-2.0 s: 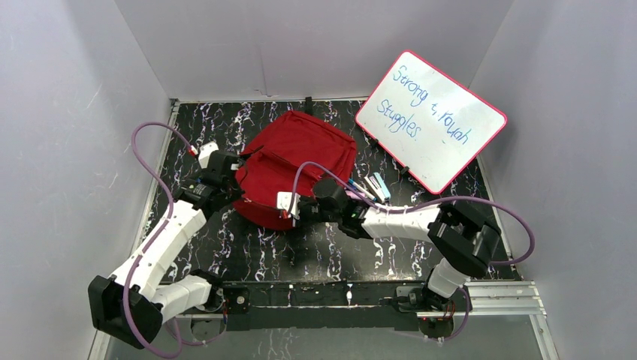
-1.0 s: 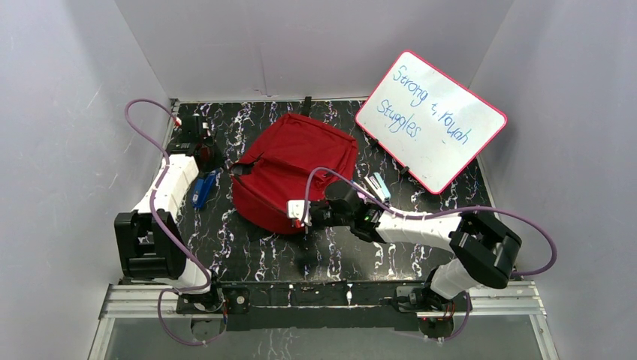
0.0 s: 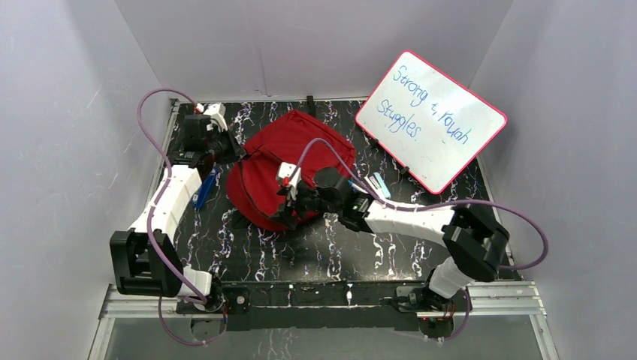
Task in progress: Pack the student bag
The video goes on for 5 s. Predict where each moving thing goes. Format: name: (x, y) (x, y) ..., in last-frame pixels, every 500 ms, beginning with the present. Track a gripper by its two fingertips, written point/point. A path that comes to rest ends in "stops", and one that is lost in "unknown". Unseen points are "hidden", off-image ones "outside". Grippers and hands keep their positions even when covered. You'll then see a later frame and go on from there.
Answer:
red backpack: (290, 170) (294, 172) (300, 176) (301, 182) (300, 191) (299, 195) (299, 197) (298, 202) stops
robot's left gripper: (245, 151)/(245, 151) (243, 161)/(243, 161) (244, 169)/(244, 169) (254, 177)/(254, 177) (245, 181)/(245, 181) (245, 178)/(245, 178) (248, 184)/(248, 184) stops
robot's right gripper: (269, 218)/(277, 194) (240, 213)/(256, 192) (253, 208)/(258, 203) (263, 226)/(263, 226) (268, 240)/(268, 240) (270, 247)/(270, 247) (273, 253)/(273, 253) (273, 270)/(274, 258) (264, 267)/(275, 241) (240, 230)/(258, 219) (254, 232)/(254, 232)

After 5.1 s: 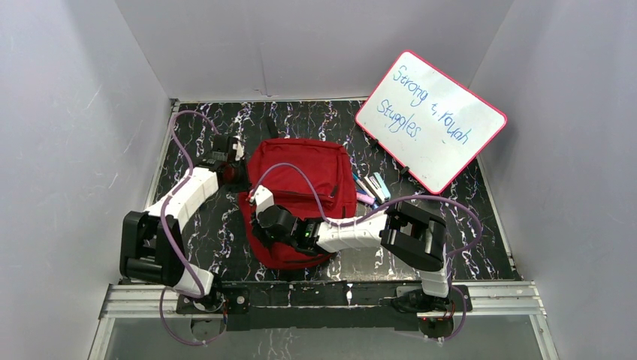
red backpack: (297, 202) (296, 202) (296, 201) (294, 200) (284, 196) (282, 195) (282, 194) (282, 193) (280, 189) (280, 184) (280, 184)
robot's left gripper: (248, 188)/(248, 188) (247, 178)/(247, 178) (247, 173)/(247, 173) (244, 164)/(251, 161) (189, 154)/(207, 141) (197, 198)/(215, 181) (210, 231)/(226, 210) (227, 232)/(233, 225) (226, 204)/(226, 204) (225, 186)/(225, 186) (227, 167)/(227, 167)
robot's right gripper: (253, 233)/(253, 233) (250, 230)/(250, 230) (247, 225)/(247, 225) (247, 231)/(247, 231) (229, 205)/(230, 203) (258, 186)/(274, 170) (312, 154)/(332, 142) (317, 145)/(323, 142) (325, 152)/(325, 152) (339, 165)/(339, 165) (337, 173)/(337, 173)

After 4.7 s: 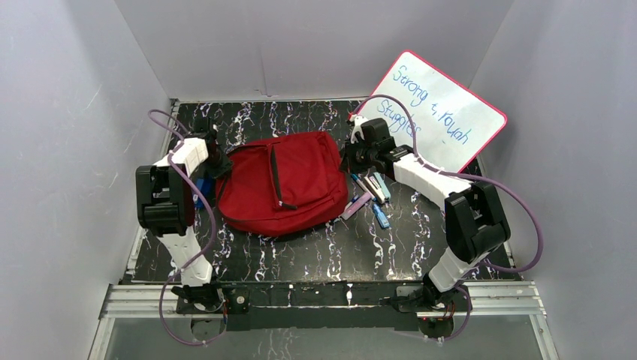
robot's left gripper: (228, 177)/(228, 177) (222, 162)/(227, 159) (224, 172)/(235, 164) (249, 213)/(257, 204) (250, 214)/(257, 207) (249, 217)/(256, 210) (250, 217)/(256, 210) (251, 215)/(258, 209) (257, 214)/(263, 208) (262, 221)/(268, 215) (263, 221)/(268, 215)
robot's right gripper: (340, 168)/(340, 168) (338, 173)/(342, 171) (321, 164)/(330, 159) (284, 213)/(294, 204) (285, 219)/(296, 210) (277, 215)/(288, 207) (281, 212)/(281, 212) (272, 201)/(272, 201) (273, 192)/(273, 192) (272, 193)/(272, 193) (273, 175)/(273, 175)

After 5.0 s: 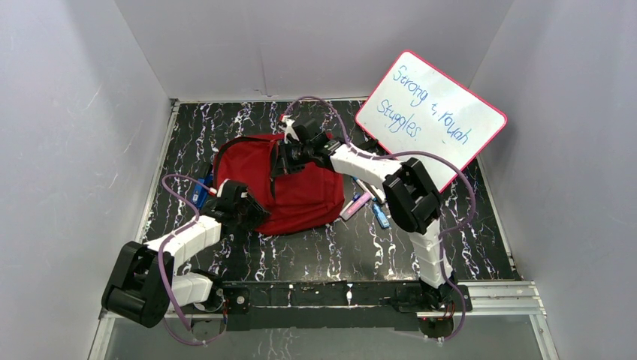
light blue highlighter: (380, 216) (380, 216) (380, 216) (380, 216) (380, 216) (380, 216) (380, 216) (380, 216) (379, 215) (373, 211) (359, 190)
robot's left gripper: (263, 221)/(268, 215) (264, 220)/(269, 214) (264, 220)/(269, 214) (264, 219)/(269, 214) (254, 215)/(261, 210) (247, 211)/(261, 201) (247, 207)/(263, 197) (250, 208)/(266, 198) (253, 208)/(269, 198) (255, 204)/(271, 194) (271, 176)/(289, 163)
robot's right gripper: (273, 174)/(273, 174) (275, 154)/(275, 154) (275, 141)/(275, 141) (276, 136)/(282, 135) (311, 147)/(327, 144) (356, 186)/(375, 185) (365, 210)/(384, 213) (373, 216)/(392, 217) (378, 224)/(389, 223) (379, 224)/(388, 223) (357, 198)/(365, 198)

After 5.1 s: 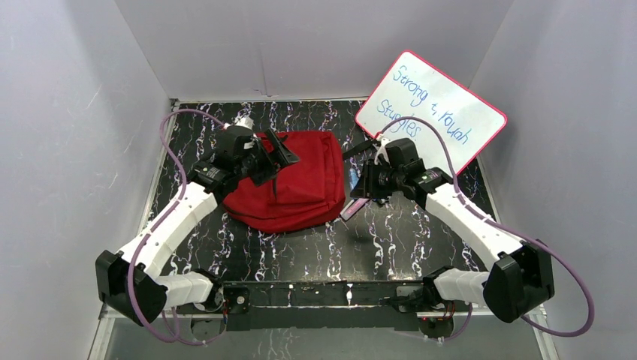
light blue highlighter: (354, 182) (332, 177) (322, 173) (319, 170) (317, 169) (299, 174) (259, 179) (237, 177) (233, 181) stops
robot's left gripper: (279, 172)/(298, 159) (303, 176)/(323, 167) (306, 178)/(323, 170) (312, 177)/(323, 172) (320, 171)/(321, 170) (303, 175)/(305, 174) (264, 179)/(266, 178) (232, 175)/(234, 173) (233, 181)/(235, 180) stops
robot's right gripper: (351, 194)/(359, 194) (327, 188)/(333, 188) (318, 187)/(324, 188) (317, 182)/(323, 183) (316, 181)/(321, 181) (317, 179)/(328, 178) (339, 181)/(366, 177) (318, 173)/(346, 168) (277, 169)/(303, 161) (278, 174)/(303, 164) (274, 177)/(298, 165)

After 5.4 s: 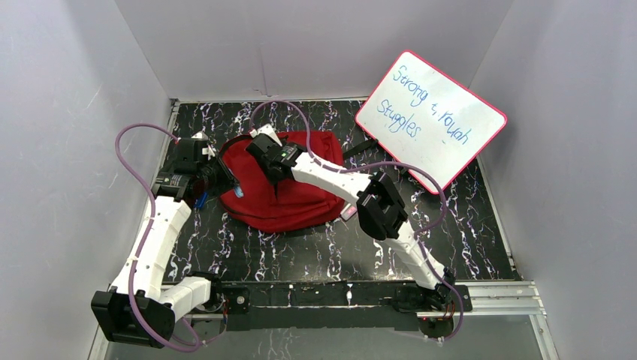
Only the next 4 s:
light blue highlighter: (235, 186) (240, 180) (251, 170) (261, 174) (270, 171) hidden hidden hidden hidden
robot's left gripper: (235, 184)/(237, 183) (237, 184)/(239, 183) (255, 170)/(256, 169) (262, 174)/(264, 173) (274, 169)/(275, 168) (288, 174)/(290, 173) (289, 178)/(298, 172) (276, 184)/(291, 177) (261, 186)/(274, 182)
robot's right gripper: (278, 175)/(292, 167) (288, 172)/(290, 171) (283, 172)/(284, 172) (280, 173)/(281, 173) (279, 172)/(280, 172) (279, 170)/(279, 170) (287, 167)/(287, 167) (286, 171)/(287, 171) (284, 173)/(285, 172)

